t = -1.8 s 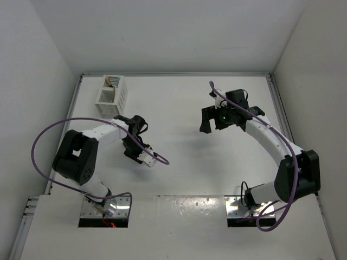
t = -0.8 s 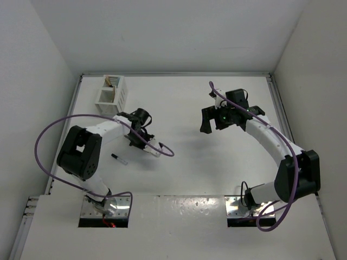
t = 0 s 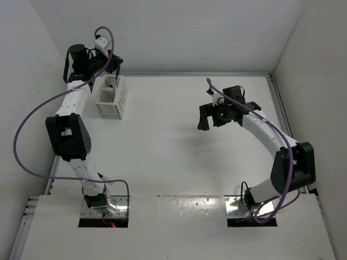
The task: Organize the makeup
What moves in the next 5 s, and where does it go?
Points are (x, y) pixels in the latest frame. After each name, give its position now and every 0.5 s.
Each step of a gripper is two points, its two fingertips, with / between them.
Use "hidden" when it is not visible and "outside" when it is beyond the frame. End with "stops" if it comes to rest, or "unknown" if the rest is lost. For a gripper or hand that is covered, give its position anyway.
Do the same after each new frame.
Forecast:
slim dark makeup stick: (118, 72) (114, 77) (115, 83) stops
clear tube with black cap: (105, 179) (105, 187) (105, 187) hidden hidden hidden hidden (114, 175) (116, 173) hidden hidden
robot's left gripper: (119, 58)/(121, 59) (114, 63)/(116, 65) (108, 65)/(115, 70) (111, 126)/(109, 140) (109, 166)/(101, 180) (105, 165)/(98, 181) (103, 163)/(99, 174) (103, 164)/(100, 170) (106, 160)/(103, 166) (117, 158)/(110, 169) (121, 164)/(118, 167)
robot's right gripper: (199, 127)/(213, 122) (198, 124)/(212, 119) (197, 123)/(211, 118) (195, 133)/(209, 126) (192, 141)/(205, 133) (187, 137)/(200, 128) (184, 133)/(197, 125) (184, 133)/(197, 124) (187, 138)/(200, 128) (194, 138)/(207, 129) (194, 138)/(207, 129)

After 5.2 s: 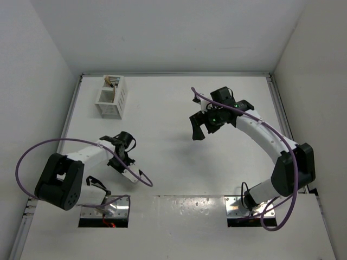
clear tube with black cap: hidden hidden hidden hidden hidden hidden hidden (116, 75) (113, 81) stops
robot's left gripper: (120, 166)/(119, 168) (130, 135)/(130, 137) (103, 76)/(103, 78) (97, 62)/(96, 64) (98, 68)/(97, 70) (110, 66)/(110, 69) (117, 82)/(118, 83) (112, 76)/(114, 77) (108, 78)/(115, 85) (103, 73)/(110, 80) (108, 71)/(114, 78)
robot's right gripper: (194, 138)/(207, 129) (195, 137)/(209, 128) (200, 127)/(214, 120) stops

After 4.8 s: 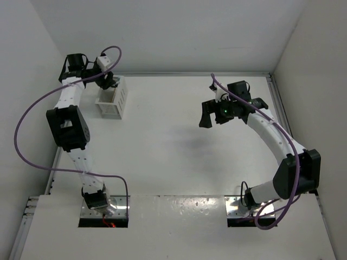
clear tube with black cap: (114, 82) (115, 81) (114, 81) (114, 78) (111, 71) (114, 74) (115, 76) (117, 80) stops
robot's left gripper: (108, 73)/(115, 81) (109, 77)/(114, 84) (111, 83)/(112, 85) (111, 78)/(113, 80) (111, 71)/(113, 72) (114, 73)/(115, 74) (115, 77)/(117, 78) (114, 76)/(118, 80) (111, 70)/(115, 74) (65, 56)/(75, 57) (73, 113)/(86, 112)
robot's right gripper: (200, 125)/(215, 119) (200, 125)/(215, 120) (201, 125)/(216, 120) (201, 126)/(216, 121) (198, 123)/(213, 117) (194, 122)/(208, 115) (192, 120)/(206, 114) (190, 120)/(204, 113) (189, 120)/(203, 113) (207, 122)/(223, 117) (229, 126)/(248, 126)

